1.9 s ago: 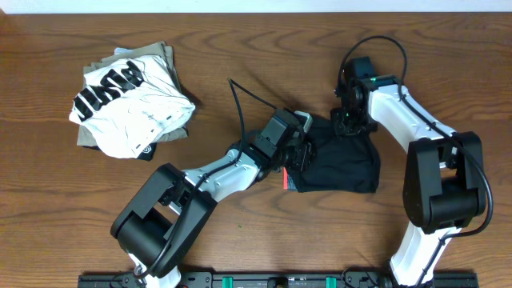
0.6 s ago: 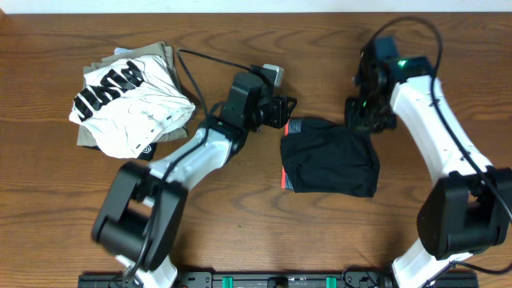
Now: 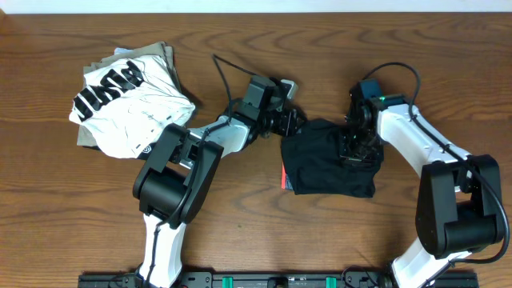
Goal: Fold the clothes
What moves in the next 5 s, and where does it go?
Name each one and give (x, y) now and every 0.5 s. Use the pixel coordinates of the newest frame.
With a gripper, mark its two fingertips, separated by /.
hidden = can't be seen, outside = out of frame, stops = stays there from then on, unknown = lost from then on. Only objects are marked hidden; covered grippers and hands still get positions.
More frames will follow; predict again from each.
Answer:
black shorts with red waistband: (330, 158) (346, 144) (346, 144) (346, 144) (349, 146) (303, 124) (258, 102) (243, 109) (232, 113) (168, 111) (108, 113)
robot's left gripper: (298, 118)/(309, 123) (303, 150)/(313, 152) (305, 134)/(319, 137) (318, 137)/(333, 142) (328, 146)/(335, 149) (329, 150)/(329, 150) (248, 96)/(249, 96) (228, 99)/(229, 99) (219, 97)/(220, 97) (158, 81)/(158, 81) (71, 106)/(72, 106)
robot's right gripper: (342, 162)/(351, 164) (339, 121)/(353, 121) (343, 135)/(359, 135) (344, 135)/(359, 135) (344, 135)/(358, 135) (344, 134)/(358, 134) (388, 111)/(404, 114) (388, 115)/(404, 118) (386, 117)/(402, 120) stops

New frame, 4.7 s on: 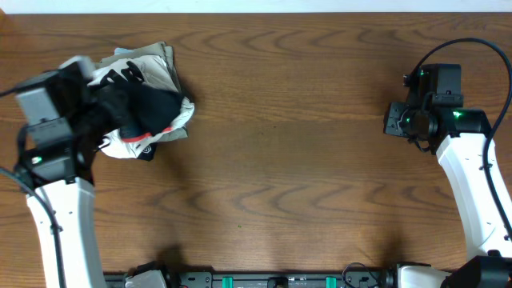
black shorts with red waistband: (142, 110) (84, 115) (45, 118) (35, 120) (61, 109) (94, 88) (116, 84) (122, 86) (129, 86) (134, 87) (137, 92)
robot's left gripper: (119, 93)/(120, 92) (28, 102)/(28, 102) (5, 105)/(5, 104) outside (22, 71)/(23, 71) (108, 65)/(109, 66) (141, 83)/(142, 83) (140, 89)/(157, 94) (106, 20)/(139, 25) (90, 58)/(116, 58) (116, 109)/(129, 108)

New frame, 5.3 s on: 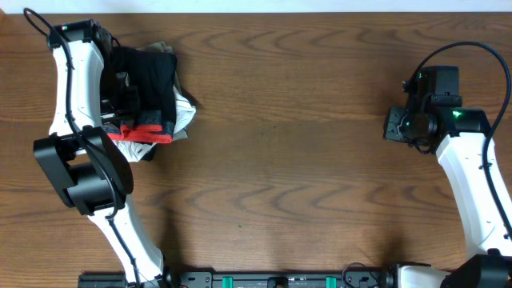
robot's left gripper: (124, 127)/(131, 126) (83, 102)/(98, 99) (73, 97)/(92, 92) (46, 96)/(67, 87) (99, 91)/(112, 86) (143, 115)/(157, 109) (135, 113)/(149, 107) (161, 114)/(173, 110) (181, 116)/(194, 112) (144, 68)/(160, 66) (140, 106)/(151, 104)
robot's right gripper: (386, 125)/(404, 129) (386, 125)/(404, 129) (369, 118)/(388, 121) (234, 110)/(242, 94) (230, 123)/(240, 117) (253, 128)/(267, 127) (272, 129)/(289, 129) (281, 132)/(294, 132) (284, 132)/(296, 132) (284, 134)/(298, 134) (285, 136)/(298, 136)

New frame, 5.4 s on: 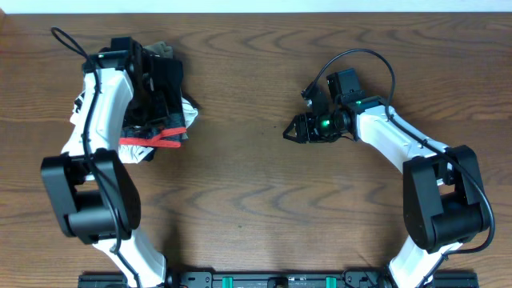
robot's left gripper: (150, 125)/(159, 123) (101, 73)/(118, 69) (139, 110)/(152, 107) (132, 120)/(144, 117) (92, 59)/(114, 52) (111, 83)/(130, 78) (105, 96)/(122, 90) (101, 45)/(124, 40) (154, 69)/(165, 63) (157, 72)/(165, 64) (136, 56)/(175, 58)
robot's right gripper: (285, 136)/(298, 136) (285, 136)/(298, 136) (285, 136)/(298, 136) (284, 136)/(299, 136) (284, 136)/(299, 136) (285, 140)/(301, 141) (284, 140)/(301, 141) (290, 129)/(307, 128) (294, 134)/(312, 133) (297, 136)/(316, 134) (341, 82)/(379, 81)

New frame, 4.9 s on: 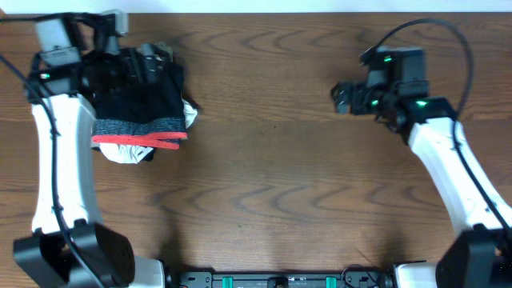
robot's left gripper: (134, 56)/(171, 56) (136, 70)/(179, 72) (134, 96)/(183, 107) (154, 159)/(195, 166) (157, 163)/(196, 168) stops
robot's right gripper: (335, 89)/(372, 88) (371, 97)/(412, 99) (404, 149)/(455, 154) (395, 198)/(442, 204) (397, 200)/(445, 206) (392, 198)/(440, 201) (376, 160)/(419, 161) stops

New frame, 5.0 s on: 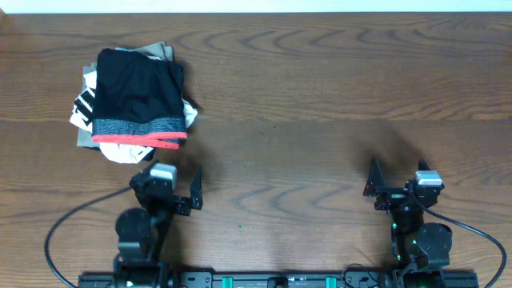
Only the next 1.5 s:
robot's left gripper: (157, 161)/(198, 171) (147, 161)/(190, 169) stops

